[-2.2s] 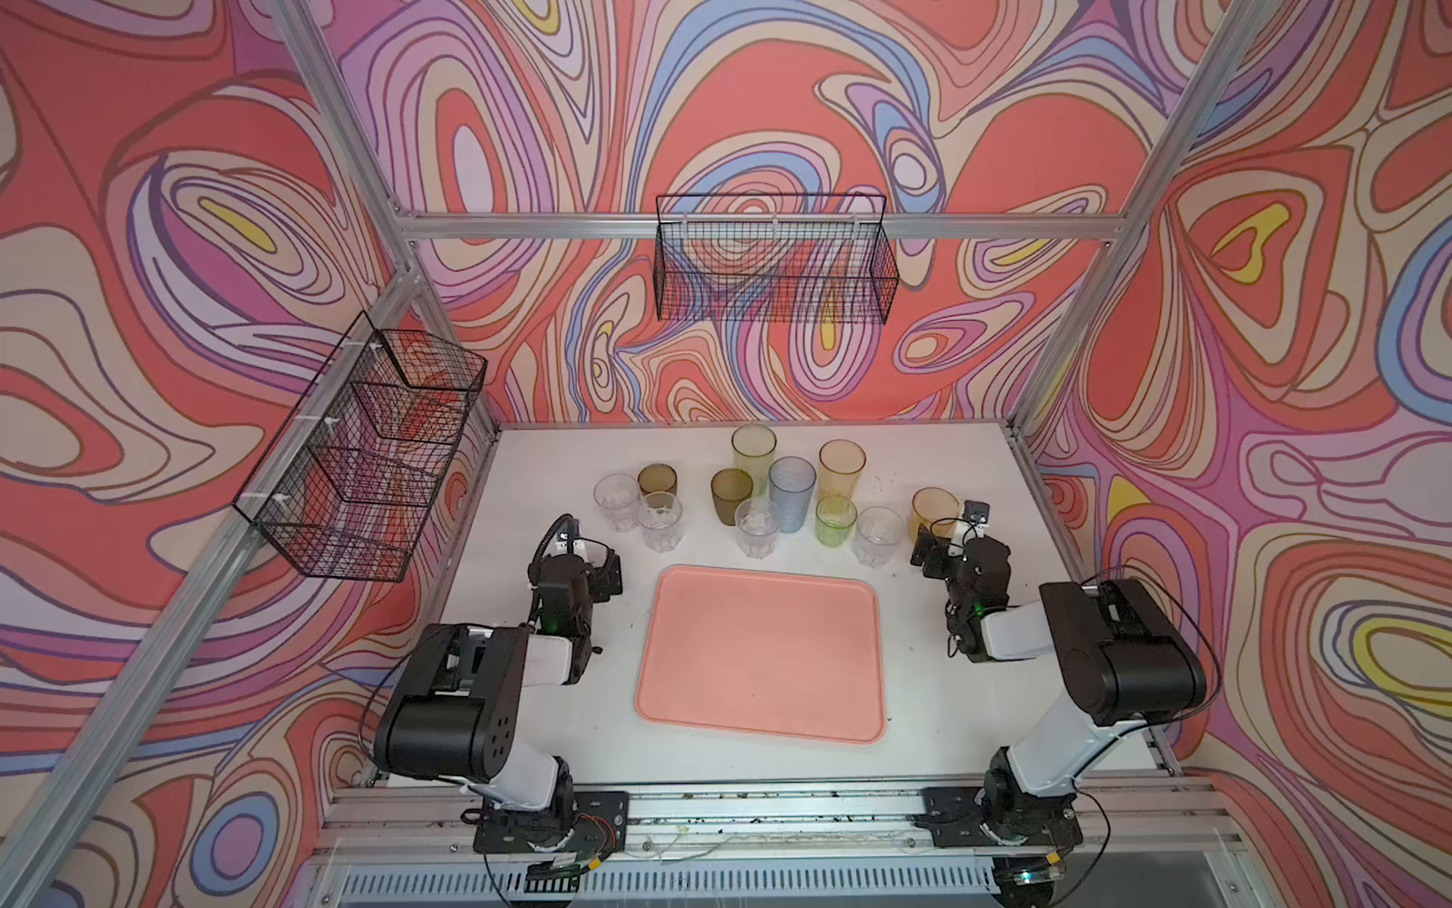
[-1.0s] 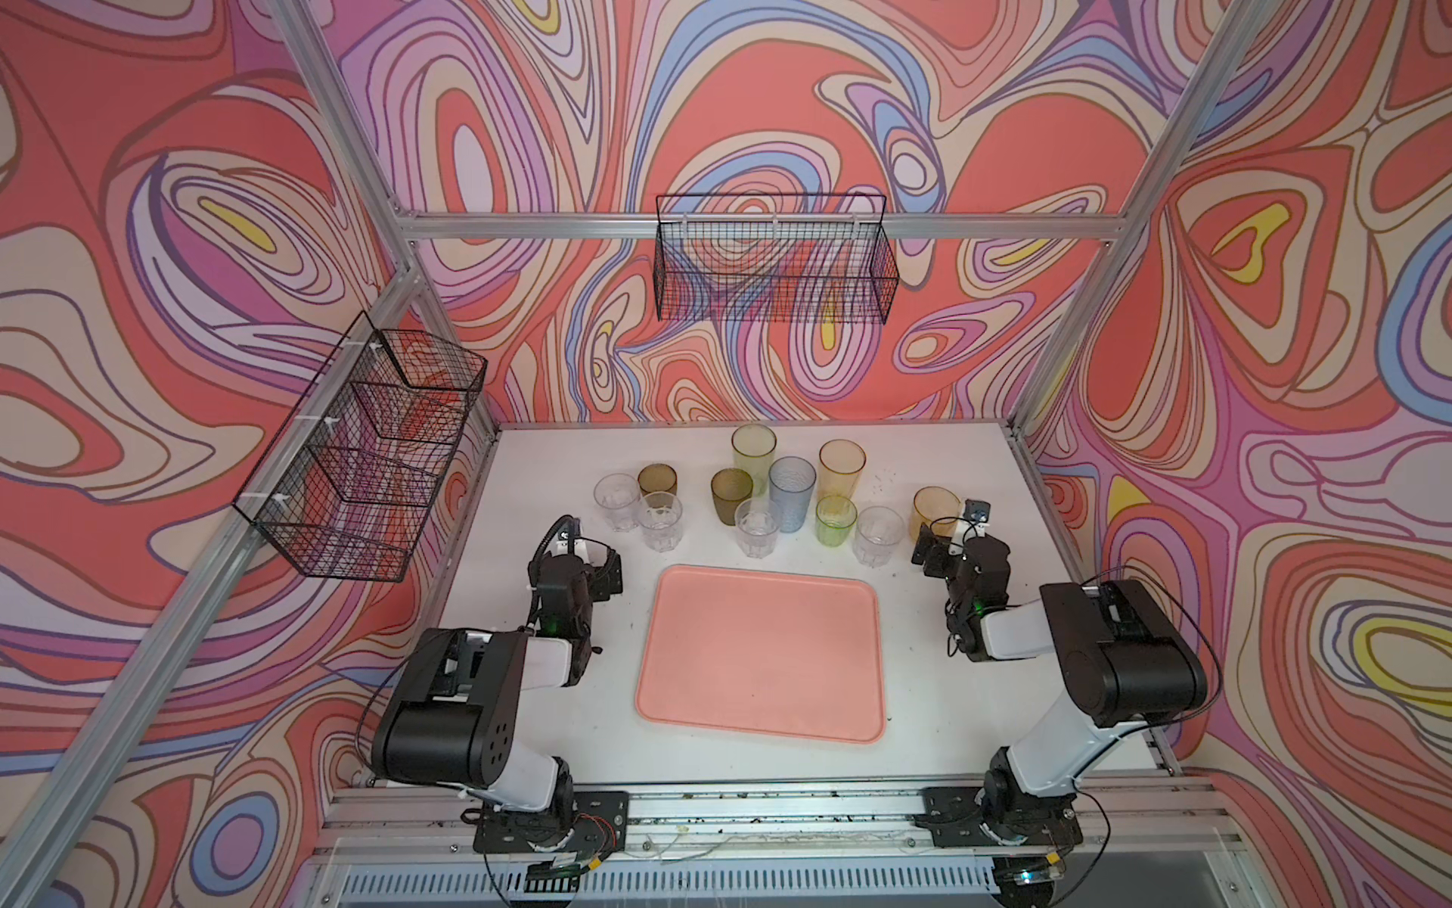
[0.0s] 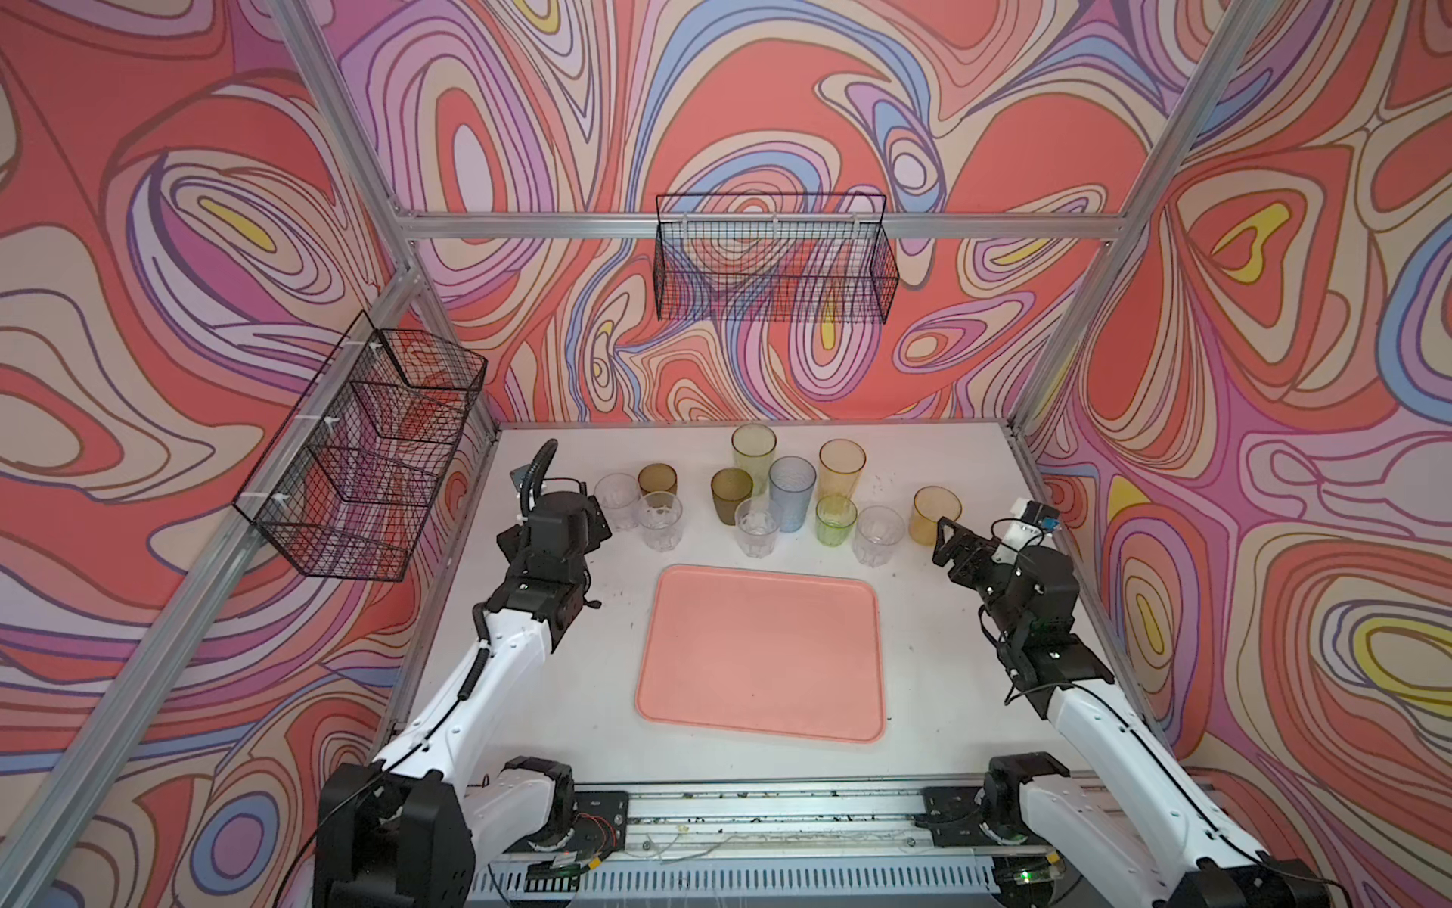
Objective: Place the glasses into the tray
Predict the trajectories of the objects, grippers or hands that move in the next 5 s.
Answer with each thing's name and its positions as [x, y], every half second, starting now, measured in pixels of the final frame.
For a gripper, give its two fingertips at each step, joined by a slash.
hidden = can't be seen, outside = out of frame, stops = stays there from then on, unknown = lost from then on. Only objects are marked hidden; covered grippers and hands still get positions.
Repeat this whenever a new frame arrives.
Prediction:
wide clear glass: [617, 499] [617, 499] [617, 499] [617, 499] [617, 499] [617, 499] [617, 502] [614, 507] [601, 511] [595, 533] [627, 590]
robot's left gripper: [523, 526]/[582, 502] [567, 522]/[615, 504] [576, 500]/[614, 484] [584, 505]/[614, 491] [583, 504]/[608, 492] [583, 504]/[603, 494] [583, 506]/[600, 497] [590, 505]/[598, 501] [583, 522]/[586, 521] [565, 542]/[568, 541] [595, 588]/[599, 588]
robot's right gripper: [940, 521]/[986, 539] [918, 556]/[959, 574] [918, 573]/[959, 592] [908, 572]/[946, 590] [906, 572]/[943, 591] [906, 572]/[943, 591] [907, 572]/[944, 592] [907, 572]/[943, 593] [904, 567]/[938, 590] [892, 559]/[922, 585] [893, 548]/[919, 576]

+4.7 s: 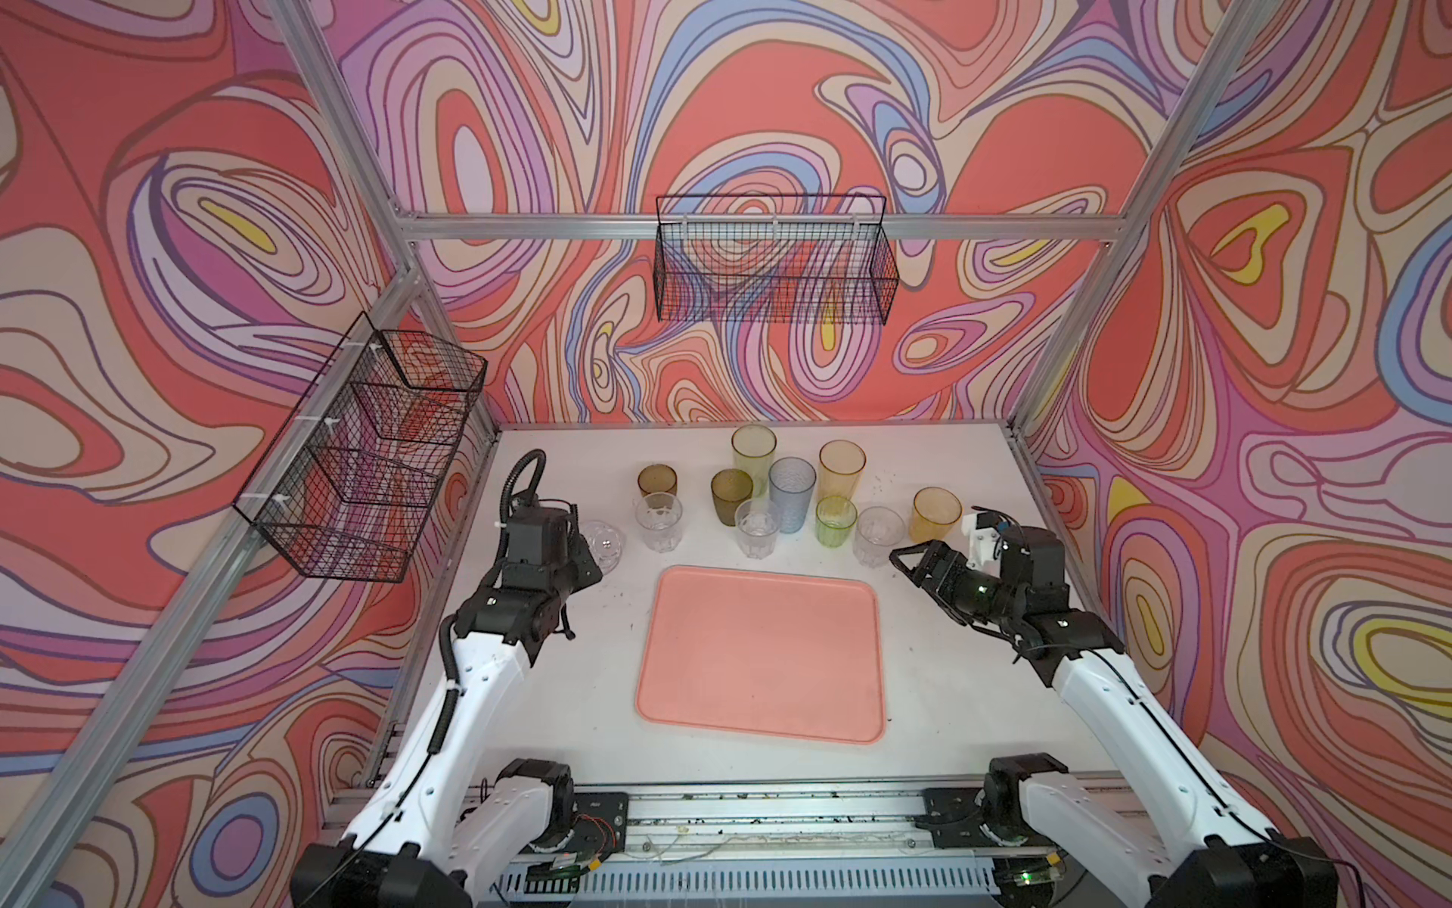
wide clear glass: [599, 547] [641, 611] [653, 661] stops
robot's left gripper: [572, 555]/[574, 554] [611, 615]/[614, 614] [626, 659]/[630, 659] [638, 666]/[642, 666] [619, 655]/[678, 653] [617, 577]/[678, 572] [602, 553]/[649, 531] [625, 536]/[654, 521] [617, 524]/[639, 512] [629, 521]/[644, 512] [628, 518]/[637, 513]

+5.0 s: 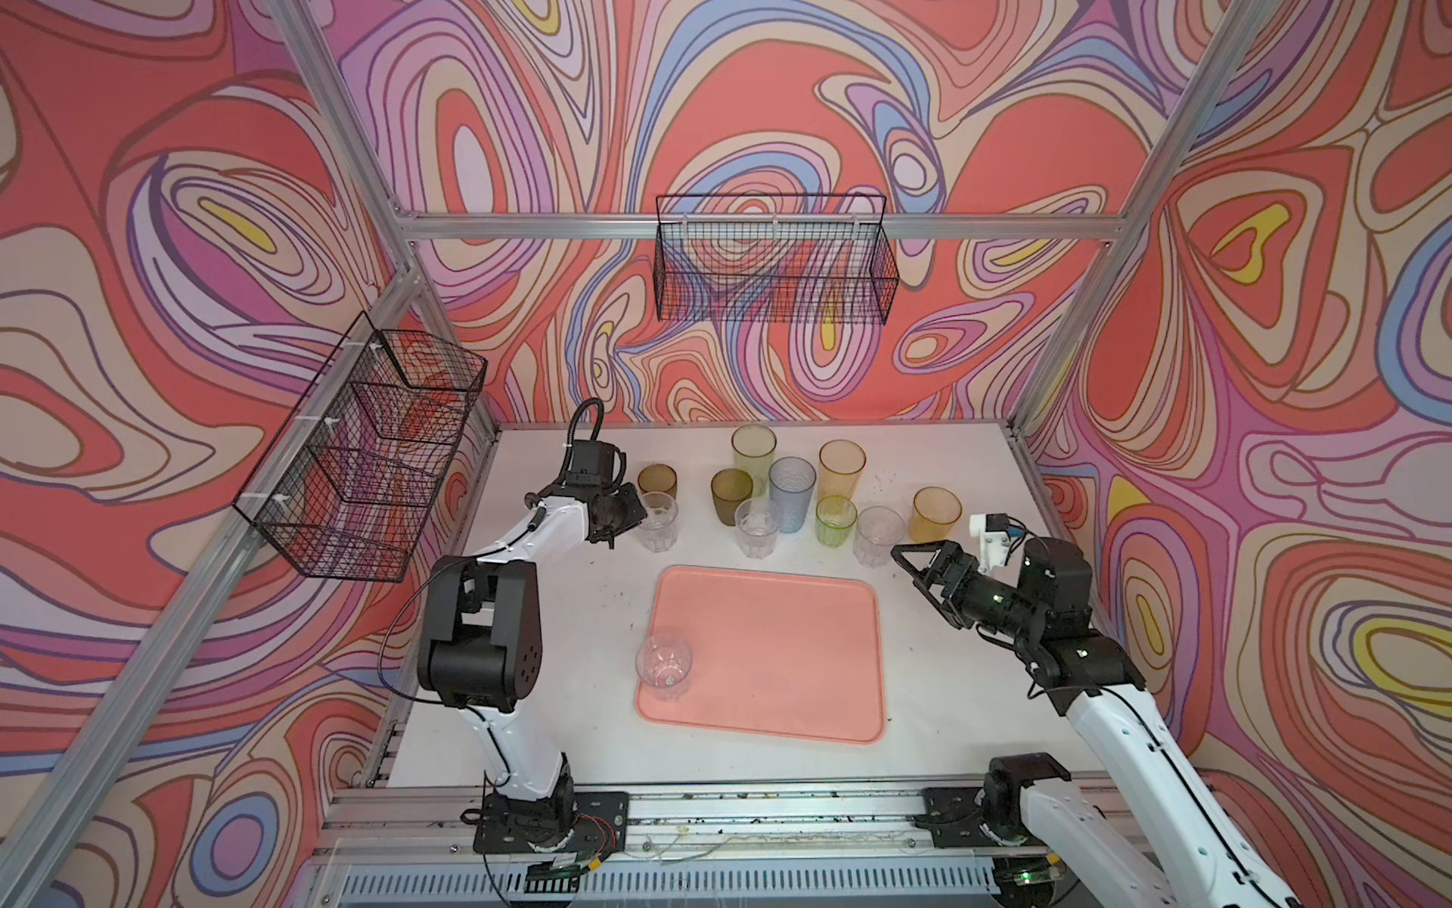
faceted clear glass: [656, 522] [656, 520] [651, 517] [662, 538] [671, 580] [675, 594] [678, 601] stops
robot's left gripper: [628, 518]/[637, 513] [630, 521]/[634, 520] [623, 521]/[626, 519] [635, 541]/[638, 540] [648, 586]/[651, 585] [649, 595]/[652, 595] [652, 601]/[655, 601] [653, 606]/[656, 606] [653, 608]/[656, 608] [653, 609]/[660, 609] [644, 597]/[670, 598]

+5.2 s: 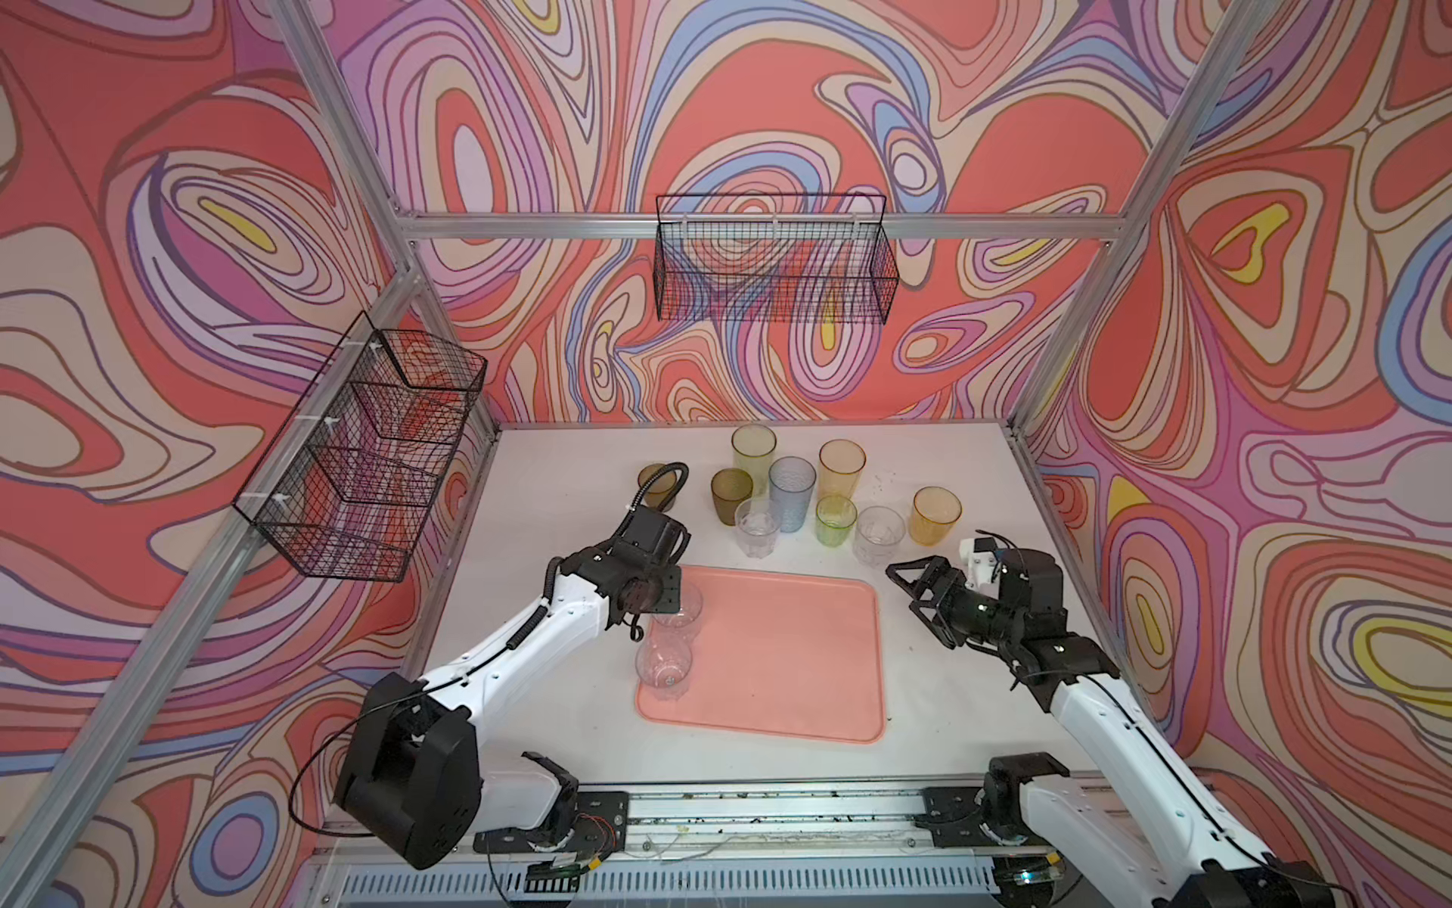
robot's right gripper: [888, 569]/[909, 603] [889, 569]/[909, 602] [886, 574]/[909, 608] [886, 573]/[908, 601] [891, 553]/[909, 574] [894, 545]/[907, 559] [893, 546]/[905, 558] [894, 546]/[905, 558] [895, 551]/[906, 562] [896, 539]/[906, 550] [892, 536]/[902, 547]

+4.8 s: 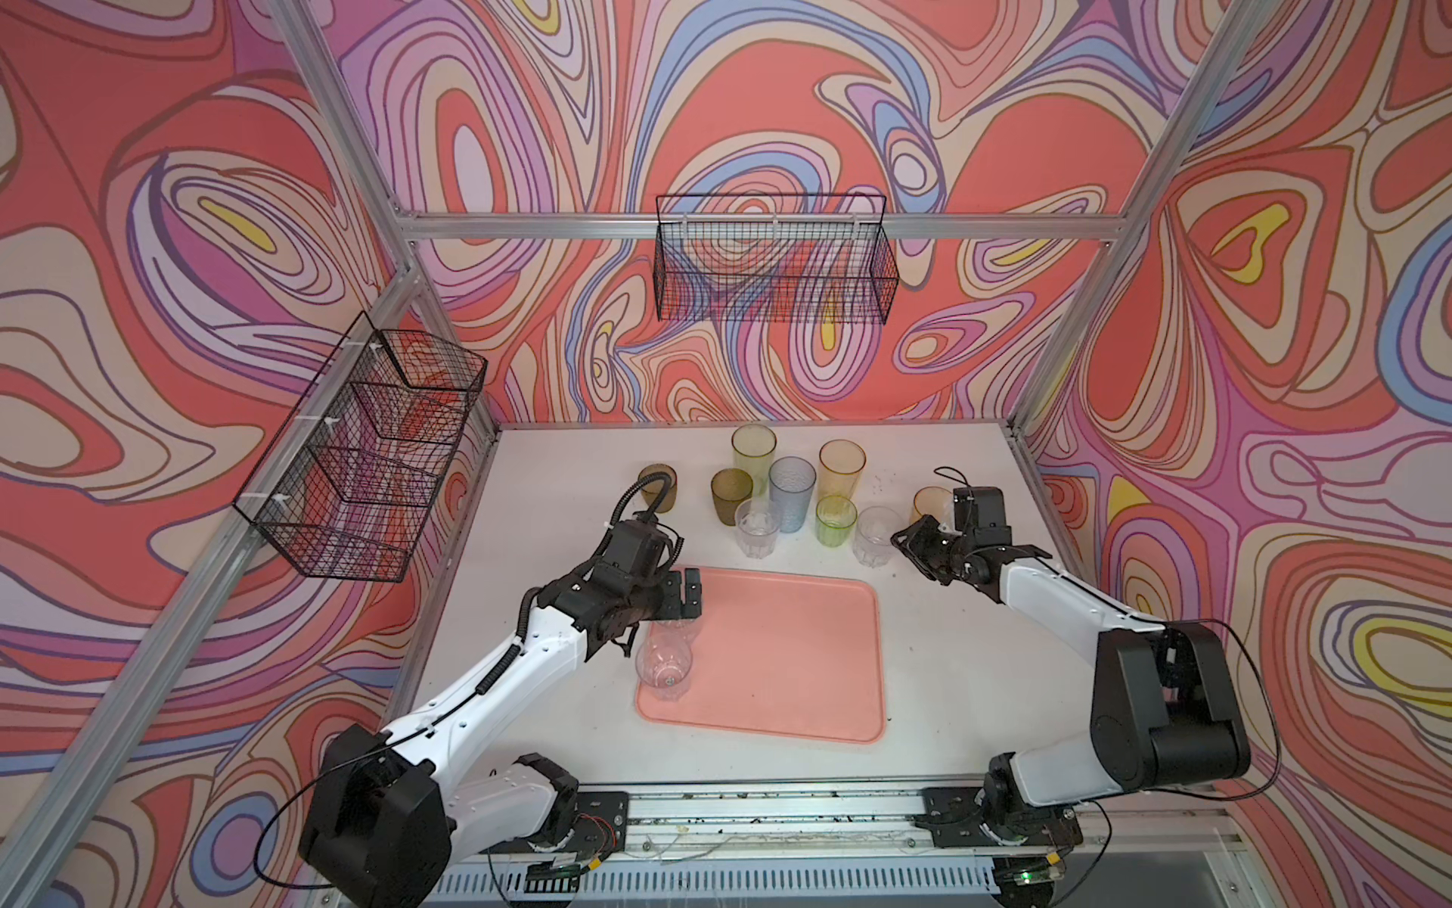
wide clear glass: [878, 536] [878, 536] [880, 540] [880, 545] [892, 543] [874, 567] [826, 595] [773, 640] [746, 669] [724, 674] [721, 676]
robot's left gripper: [643, 591]/[700, 589] [632, 591]/[690, 588] [630, 590]/[688, 587] [630, 590]/[688, 587] [645, 605]/[700, 597] [648, 619]/[703, 609] [634, 625]/[691, 614] [630, 624]/[687, 611] [621, 629]/[679, 615] stops
robot's right gripper: [892, 538]/[902, 548] [897, 536]/[907, 545] [903, 543]/[905, 544] [906, 555]/[906, 555] [923, 551]/[923, 551] [904, 577]/[904, 577] [855, 598]/[855, 598] [802, 640]/[802, 640] [769, 668]/[769, 668] [748, 669]/[748, 669] [724, 664]/[760, 664]

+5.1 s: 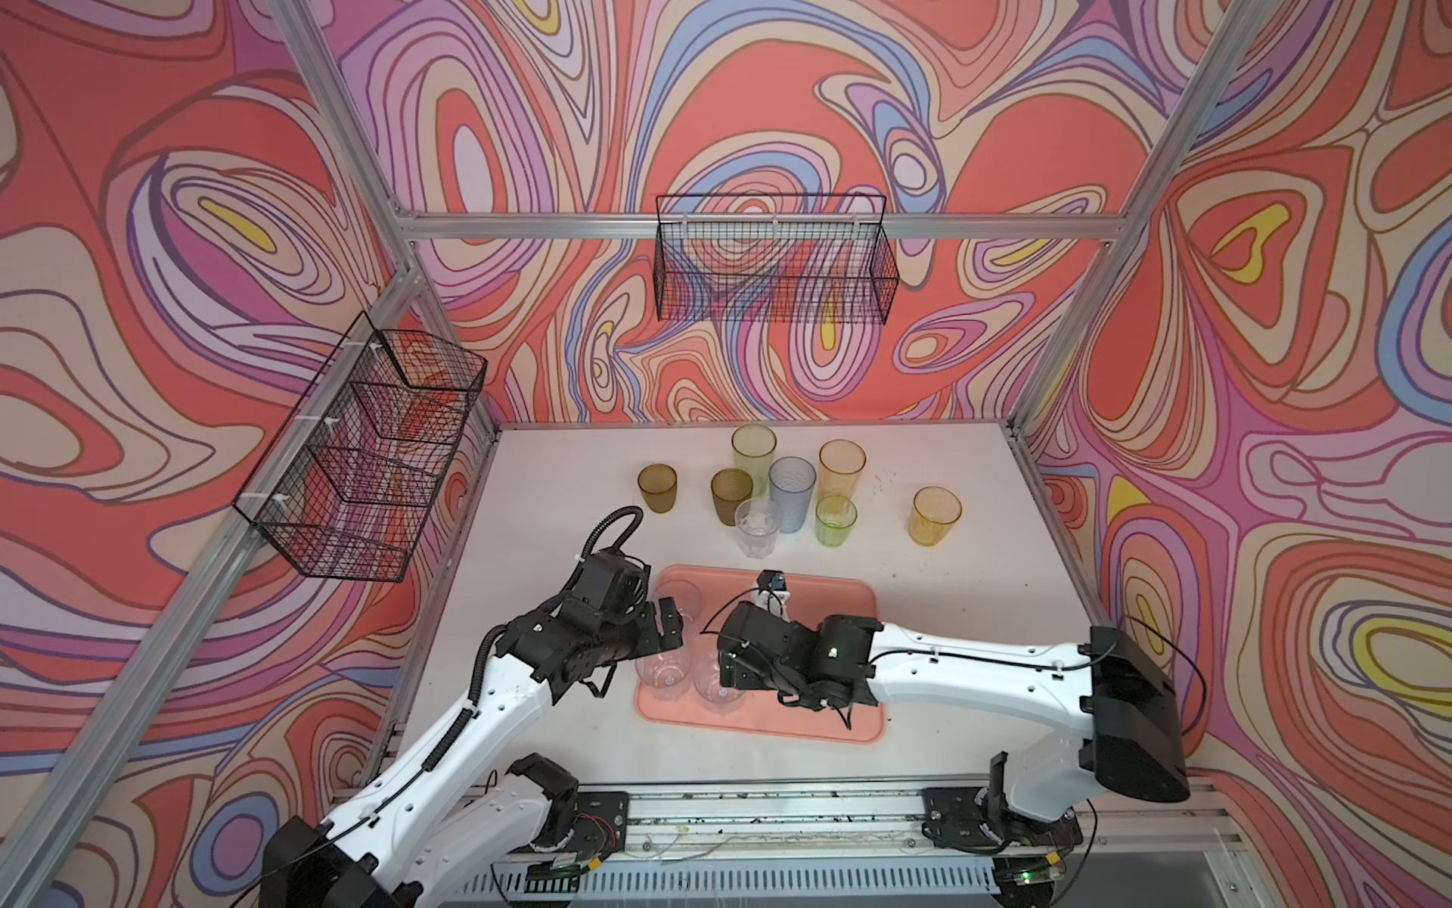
robot's left gripper: [624, 636]/[680, 622] [632, 604]/[687, 591] [618, 566]/[673, 548] [604, 509]/[656, 485] [598, 494]/[646, 468] [617, 494]/[649, 475] [628, 496]/[647, 486] [637, 495]/[639, 493] [635, 500]/[638, 499] [642, 505]/[645, 503] [652, 508]/[654, 507]
robot's right gripper: [720, 655]/[768, 657] [747, 624]/[800, 631] [781, 598]/[835, 603] [774, 560]/[835, 550] [770, 521]/[831, 508] [764, 524]/[823, 509] [767, 522]/[826, 511] [761, 533]/[818, 522] [750, 536]/[805, 525] [736, 547]/[788, 533] [768, 537]/[818, 533]

